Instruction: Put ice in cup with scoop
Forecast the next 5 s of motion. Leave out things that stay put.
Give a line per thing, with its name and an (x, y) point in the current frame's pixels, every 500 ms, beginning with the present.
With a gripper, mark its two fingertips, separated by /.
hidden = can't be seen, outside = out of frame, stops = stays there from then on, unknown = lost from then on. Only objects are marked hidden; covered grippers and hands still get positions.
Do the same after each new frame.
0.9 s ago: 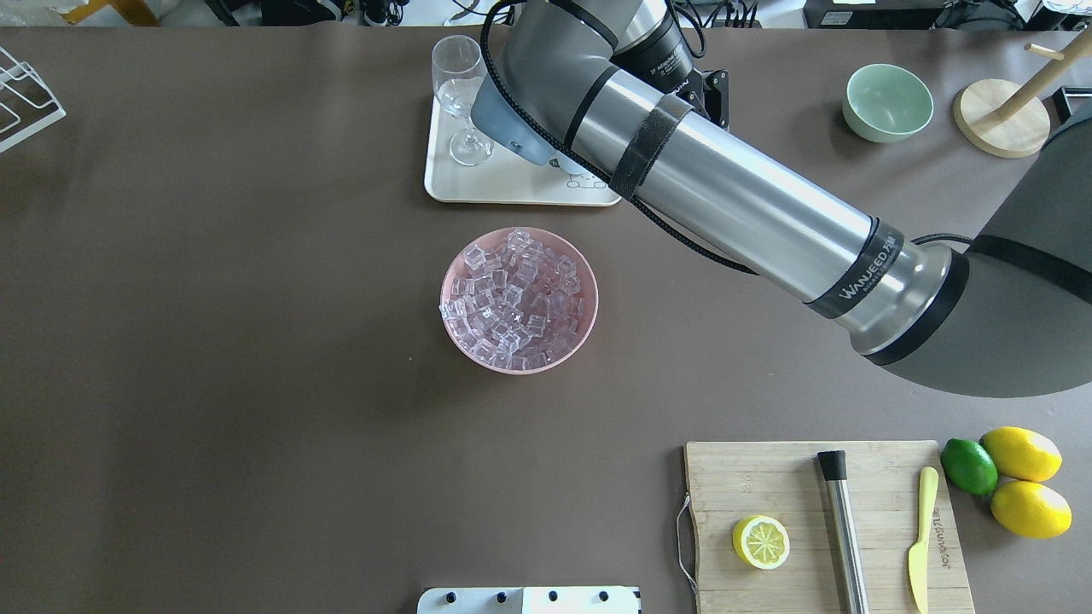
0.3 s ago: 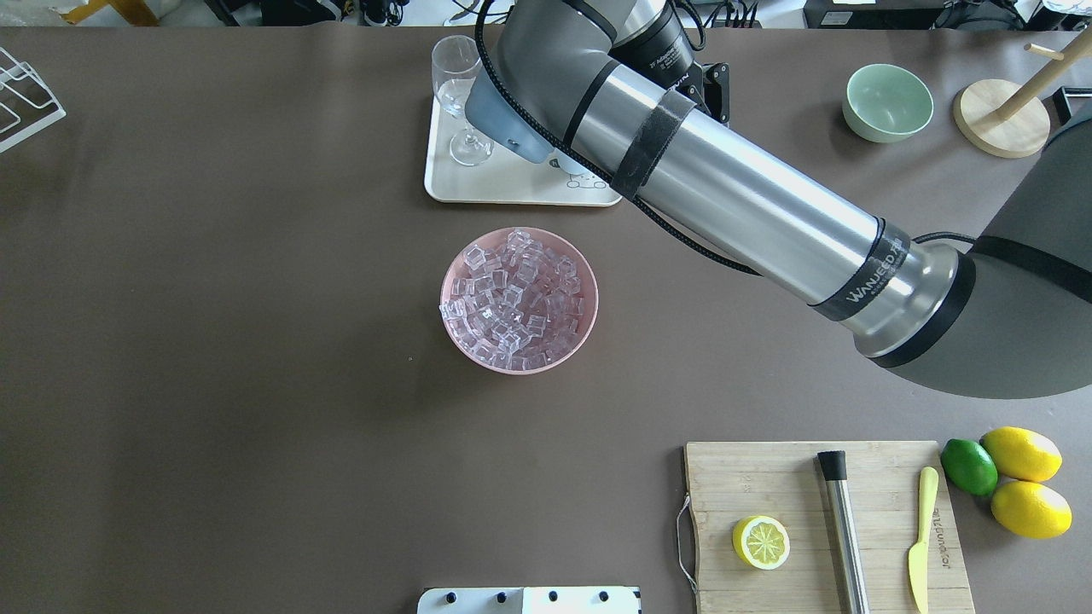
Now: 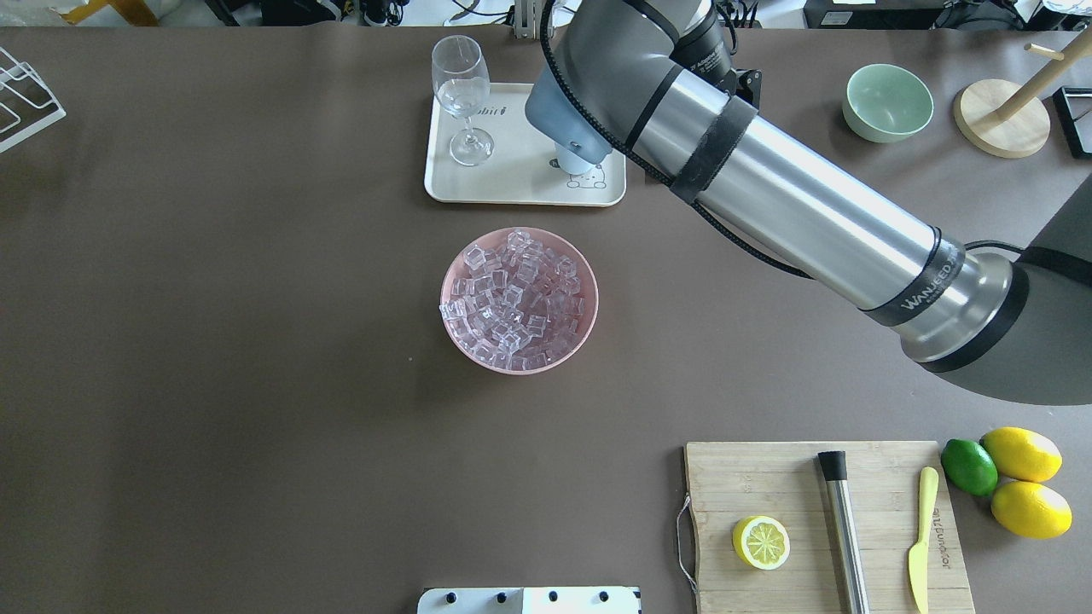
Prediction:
metal ice scoop: hidden (780, 160) (841, 187) (859, 228) (850, 267) (824, 303) (821, 308) stops
robot's right gripper: (729, 188)/(742, 177) (832, 238)/(847, 229) (881, 282)/(899, 277) (882, 318)/(901, 317) (861, 367)/(878, 367) (835, 393)/(850, 392) (825, 398)/(841, 398) (811, 394)/(848, 392) (802, 369)/(868, 367) (865, 304)/(936, 301) (1005, 275)/(1076, 266)

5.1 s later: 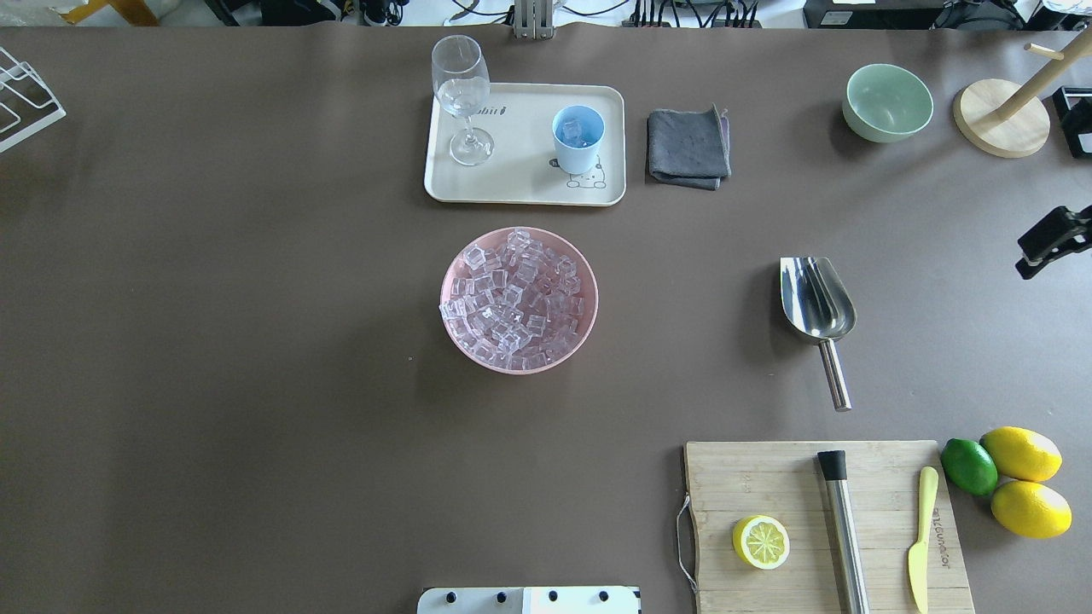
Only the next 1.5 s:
robot's right gripper: (1025, 275)/outside outside outside outside

